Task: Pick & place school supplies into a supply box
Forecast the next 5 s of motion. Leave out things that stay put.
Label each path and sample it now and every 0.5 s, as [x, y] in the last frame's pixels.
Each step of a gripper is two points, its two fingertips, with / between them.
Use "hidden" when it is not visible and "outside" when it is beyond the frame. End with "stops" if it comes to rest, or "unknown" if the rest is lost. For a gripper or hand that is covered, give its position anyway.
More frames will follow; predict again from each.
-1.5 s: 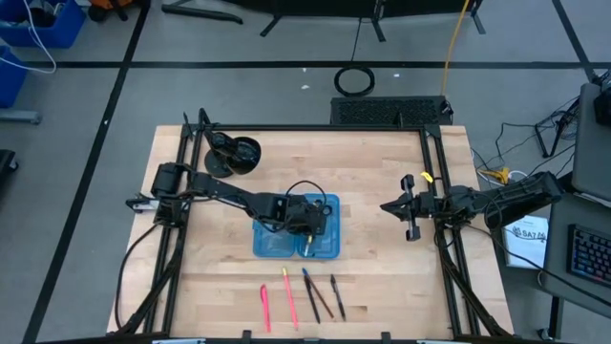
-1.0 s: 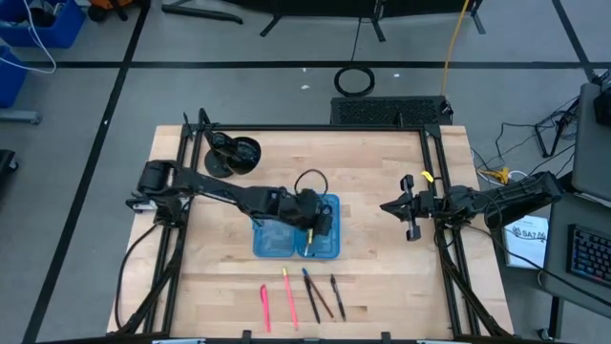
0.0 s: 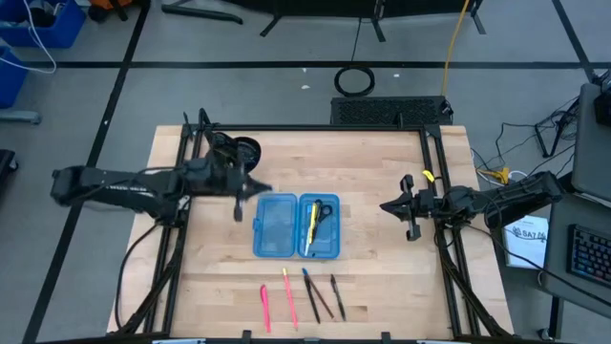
robot's left gripper: [272, 188]/[272, 188] [245, 190]/[245, 190] [246, 186]/[246, 188] [246, 183]/[246, 183] [247, 185]/[247, 187] [247, 186]/[247, 188] [247, 187]/[247, 189] [247, 187]/[247, 189] [247, 189]/[247, 190] stops
robot's right gripper: [379, 207]/[379, 207] [375, 202]/[375, 202] [371, 197]/[371, 197] [334, 231]/[334, 231] [335, 288]/[335, 288] [330, 299]/[334, 297] [332, 299]/[341, 294] [336, 305]/[342, 301] [351, 300]/[353, 298] [344, 303]/[345, 302] [326, 266]/[327, 265]

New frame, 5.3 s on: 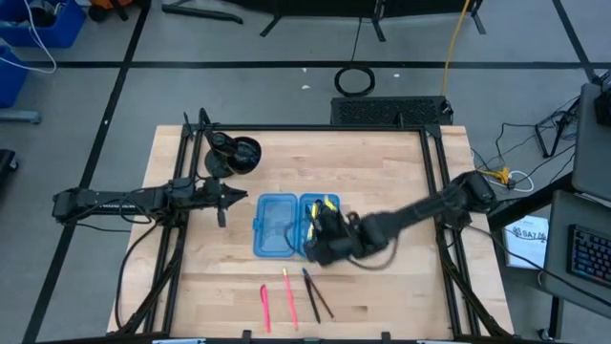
robot's left gripper: [247, 192]/[248, 194] [247, 193]/[248, 194] [247, 193]/[248, 195] [248, 194]/[248, 196] [248, 196]/[248, 198] [248, 193]/[248, 195] [248, 194]/[248, 196] [247, 188]/[247, 190] [233, 218]/[234, 220] [236, 277]/[238, 277] [270, 305]/[272, 305]
robot's right gripper: [314, 230]/[316, 229] [318, 223]/[319, 222] [321, 226]/[324, 225] [317, 220]/[322, 218] [331, 215]/[332, 210] [369, 200]/[369, 200] [380, 211]/[380, 211] [383, 204]/[383, 204] stops

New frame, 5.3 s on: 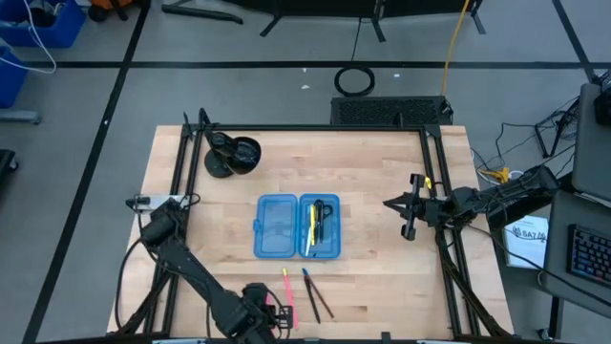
pink pen: [265, 308] hidden hidden hidden hidden [293, 279] [302, 255] [311, 230] [314, 222] stops
robot's left gripper: [270, 314]/[273, 314] [258, 316]/[274, 316] [255, 314]/[269, 315] [262, 312]/[263, 313] [265, 300]/[266, 300] [293, 280]/[295, 281] [319, 226]/[321, 227] [316, 215]/[317, 216] [313, 224]/[314, 224] stops

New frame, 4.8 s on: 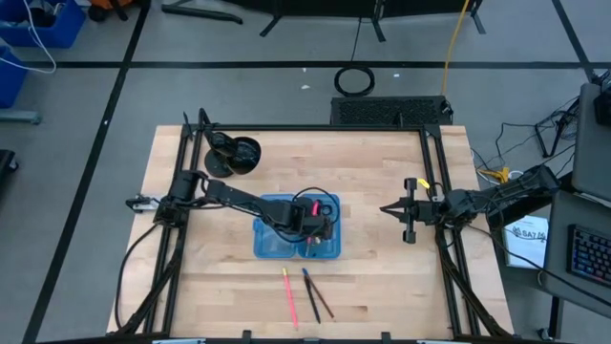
robot's left gripper: [312, 225]/[313, 225] [313, 225]/[318, 226] [316, 227]/[324, 230] [321, 225]/[324, 227] [314, 241]/[314, 242] [285, 237]/[285, 238] [267, 229]/[267, 229] [253, 213]/[253, 213] stops
robot's right gripper: [381, 208]/[381, 208] [381, 209]/[381, 209] [380, 209]/[380, 209] [380, 209]/[380, 209] [380, 216]/[380, 216] [380, 220]/[380, 220] [380, 220]/[380, 220] [378, 212]/[378, 212] [344, 216]/[344, 216] [295, 257]/[295, 257] [297, 270]/[300, 265]

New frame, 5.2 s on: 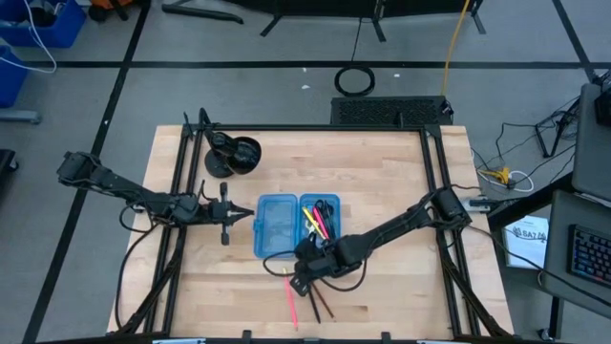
brown pencil with blue eraser: [318, 293] [318, 293] [318, 293] hidden hidden hidden hidden [317, 262] [317, 249] [316, 236] [318, 225]
robot's right gripper: [298, 273]/[303, 267] [302, 274]/[307, 268] [302, 270]/[308, 264] [324, 268]/[330, 262] [319, 274]/[321, 266] [313, 273]/[315, 266] [317, 272]/[317, 271] [306, 261]/[307, 260] [300, 192]/[301, 192] [306, 193]/[307, 193] [315, 193]/[316, 193]

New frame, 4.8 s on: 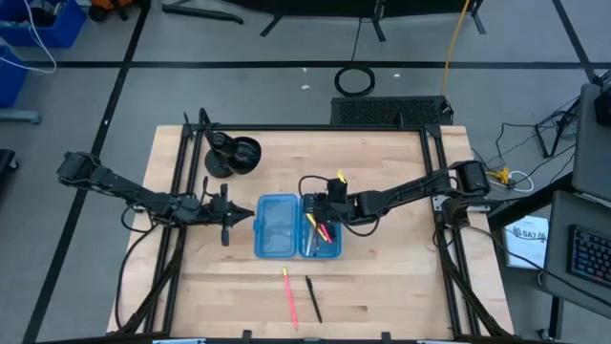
robot's right gripper: [314, 194]/[314, 194] [318, 193]/[319, 193] [321, 200]/[322, 200] [316, 200]/[319, 200] [314, 203]/[318, 202] [315, 204]/[321, 203] [313, 192]/[322, 188] [343, 187]/[343, 186] [372, 193]/[372, 193] [379, 205]/[379, 205] [377, 213]/[377, 213]

